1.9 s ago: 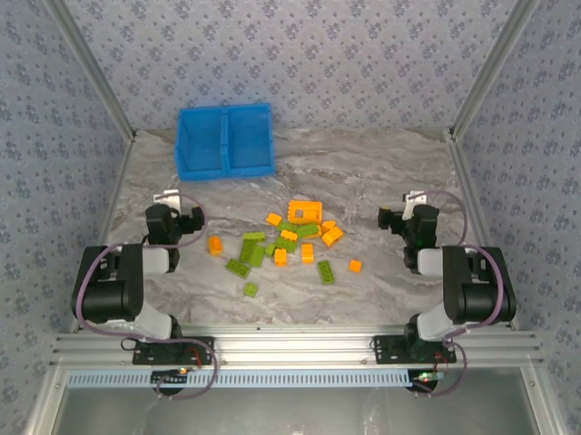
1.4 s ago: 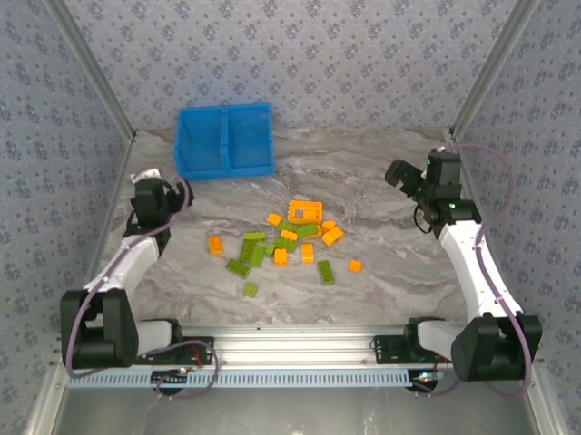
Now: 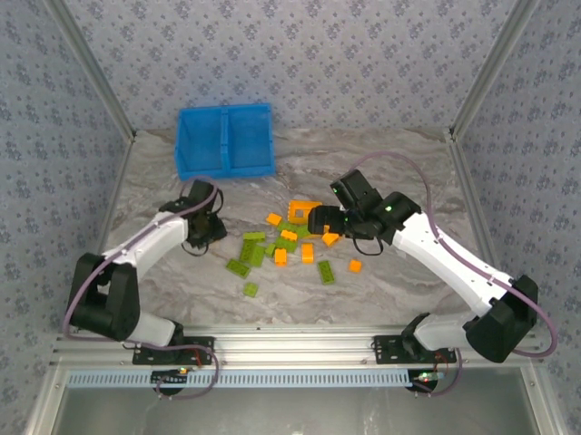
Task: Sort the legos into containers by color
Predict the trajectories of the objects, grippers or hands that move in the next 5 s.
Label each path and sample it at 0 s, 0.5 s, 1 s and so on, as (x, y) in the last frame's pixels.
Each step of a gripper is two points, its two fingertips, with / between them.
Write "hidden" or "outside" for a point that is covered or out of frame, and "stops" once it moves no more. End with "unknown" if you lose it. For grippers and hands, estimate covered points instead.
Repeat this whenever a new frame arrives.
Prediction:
small green square brick: (250, 289) (250, 289) (250, 289) (250, 289) hidden hidden hidden hidden hidden hidden (247, 161)
robot's left gripper: (209, 239)/(218, 235) (187, 155)/(196, 151) (188, 146)/(204, 140) (177, 141)/(202, 131) (169, 220)/(203, 217) (173, 222)/(206, 220) (176, 222)/(209, 221) (182, 216)/(214, 217) (183, 216)/(214, 217) (183, 218)/(215, 219) (197, 226)/(227, 224)
robot's right gripper: (315, 224)/(349, 228) (319, 220)/(354, 225) (330, 220)/(365, 227) (296, 231)/(330, 224) (246, 299)/(268, 275) (252, 293)/(261, 282) (248, 260)/(256, 253) (241, 147)/(250, 144) (234, 153)/(242, 153) (231, 150)/(244, 151) (232, 145)/(256, 143)

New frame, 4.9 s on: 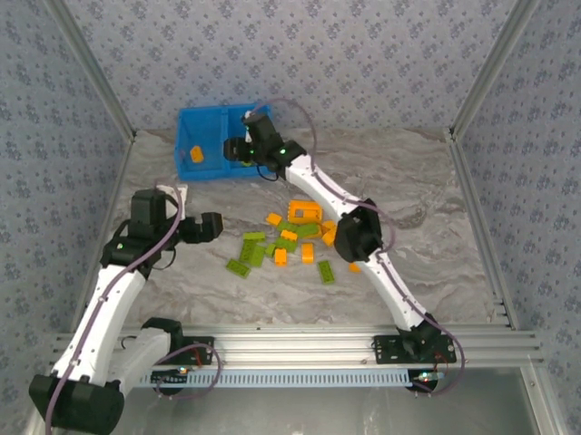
narrow green plate: (253, 236) hidden hidden hidden hidden hidden hidden (255, 165) stops
robot's left gripper: (187, 221)/(218, 220) (223, 233)/(252, 234) (240, 236)/(269, 237) (243, 233)/(261, 234) (238, 136)/(257, 135) (237, 147)/(256, 147) (232, 129)/(261, 126) (211, 160)/(245, 163) (202, 204)/(235, 204) (200, 202)/(233, 202) (197, 203)/(230, 202)
robot's right gripper: (227, 148)/(246, 148) (289, 183)/(321, 172) (319, 207)/(353, 200) (322, 209)/(357, 203) (329, 208)/(364, 206) (340, 216)/(375, 216) (340, 222)/(375, 222) (303, 232)/(334, 223) (293, 234)/(319, 224) (294, 232)/(312, 226) (288, 210)/(306, 206)

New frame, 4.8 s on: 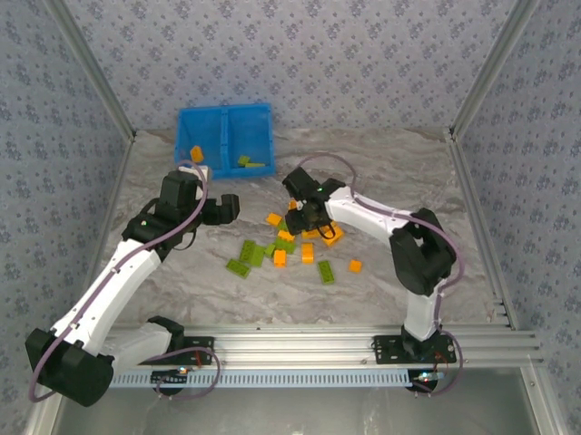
orange window frame piece: (305, 212) (305, 212) (305, 212) (305, 212) (305, 212) (305, 212) (305, 212) (302, 212) (289, 196) (216, 146) (196, 147)
robot's left gripper: (199, 202)/(233, 201) (183, 205)/(219, 203) (178, 217)/(214, 214) (179, 223)/(214, 218) (179, 224)/(213, 217) (206, 222)/(238, 220) (260, 204)/(288, 204) (281, 210)/(287, 210) (276, 201)/(277, 201) (179, 139)/(180, 139) (176, 135)/(181, 135)
robot's right gripper: (296, 227)/(313, 221) (243, 168)/(261, 165) (236, 162)/(251, 161) (235, 152)/(251, 151) (229, 153)/(253, 151) (257, 152)/(290, 141) (342, 204)/(379, 202) (359, 217)/(396, 217) (360, 217)/(396, 218) (358, 217)/(395, 219) (362, 220)/(399, 223)

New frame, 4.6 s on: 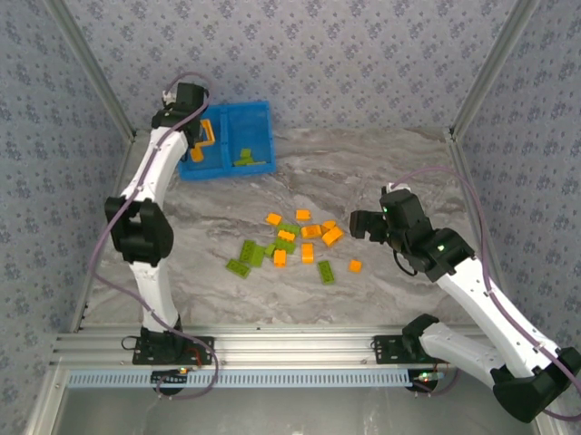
orange window frame piece: (199, 134) (195, 151) (198, 158) hidden hidden (205, 159) stops
orange rounded brick: (332, 236) (332, 236) (332, 236) (332, 236) (333, 236) (334, 236) (305, 231) (269, 225) (239, 220) stops
robot's left gripper: (174, 135)/(175, 135) (176, 138)/(183, 138) (179, 144)/(195, 143) (176, 141)/(204, 132) (213, 199)/(244, 200) (218, 196)/(248, 198) (213, 196)/(245, 197) (178, 202)/(212, 194) (177, 228)/(210, 217) (206, 233)/(236, 222) (228, 224)/(240, 221)
robot's right gripper: (358, 218)/(395, 220) (362, 220)/(399, 224) (363, 221)/(399, 226) (344, 231)/(379, 231) (323, 234)/(354, 236) (324, 234)/(346, 239) (330, 222)/(339, 225) (254, 203)/(263, 202) (228, 214)/(249, 211) (284, 199)/(315, 196) (326, 216)/(361, 217)

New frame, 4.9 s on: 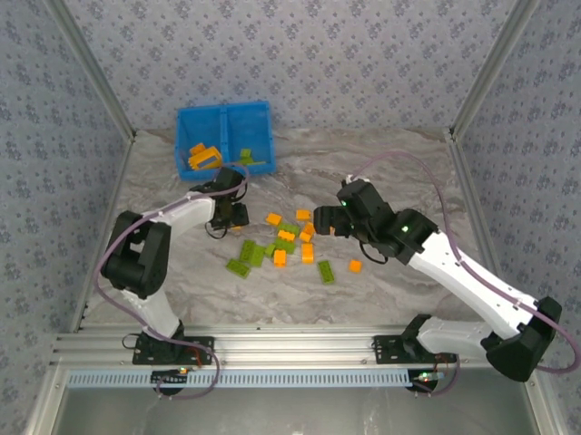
orange rounded brick: (236, 220) hidden hidden (208, 157) stops
green flat plate: (284, 245) (284, 245) (284, 245) (284, 245) (284, 245) (284, 245) (281, 246) (277, 239) (260, 233) (250, 230) (250, 229)
small green brick: (271, 249) (271, 249) (271, 249) (271, 249) (271, 249) (271, 249) (271, 254) (271, 247) (282, 248) (304, 285) (314, 307)
robot's left gripper: (226, 223)/(241, 220) (220, 198)/(228, 197) (191, 133)/(199, 131) (195, 148)/(211, 143) (176, 134)/(202, 126) (171, 209)/(203, 208) (175, 216)/(206, 212) (175, 214)/(206, 210) (175, 213)/(206, 209) (175, 216)/(206, 211) (178, 221)/(208, 216)
robot's right gripper: (321, 216)/(356, 215) (328, 215)/(363, 218) (330, 215)/(364, 220) (333, 215)/(368, 221) (311, 228)/(344, 228) (268, 238)/(285, 235) (268, 250)/(281, 248) (272, 248)/(277, 247) (258, 196)/(263, 195) (246, 177)/(259, 175) (239, 239)/(263, 220)

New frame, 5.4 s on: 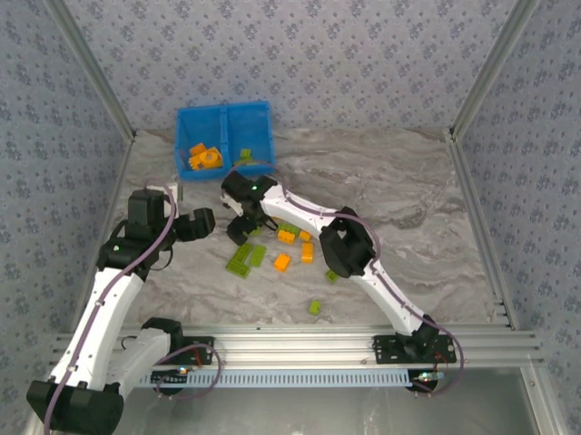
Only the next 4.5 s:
green flat plate: (251, 229) (260, 228) (271, 212) hidden hidden (240, 156) (240, 156) (240, 156) (240, 156) hidden
small orange brick: hidden (278, 214) (281, 210) (281, 210) (281, 210) (281, 210) (281, 210) (281, 210) (278, 210) (268, 196)
robot's left gripper: (178, 221)/(208, 216) (178, 221)/(208, 215) (178, 221)/(208, 215) (179, 221)/(209, 215) (180, 226)/(209, 219) (182, 231)/(211, 223) (220, 219)/(250, 218) (264, 205)/(290, 208) (271, 207)/(286, 210) (269, 204)/(279, 205)
robot's right gripper: (241, 237)/(261, 218) (248, 230)/(258, 220) (261, 208)/(269, 204) (240, 145)/(248, 143) (232, 148)/(239, 145) (232, 146)/(250, 139) (282, 159)/(317, 146) (338, 216)/(373, 214) (345, 218)/(380, 218) (344, 216)/(380, 217)

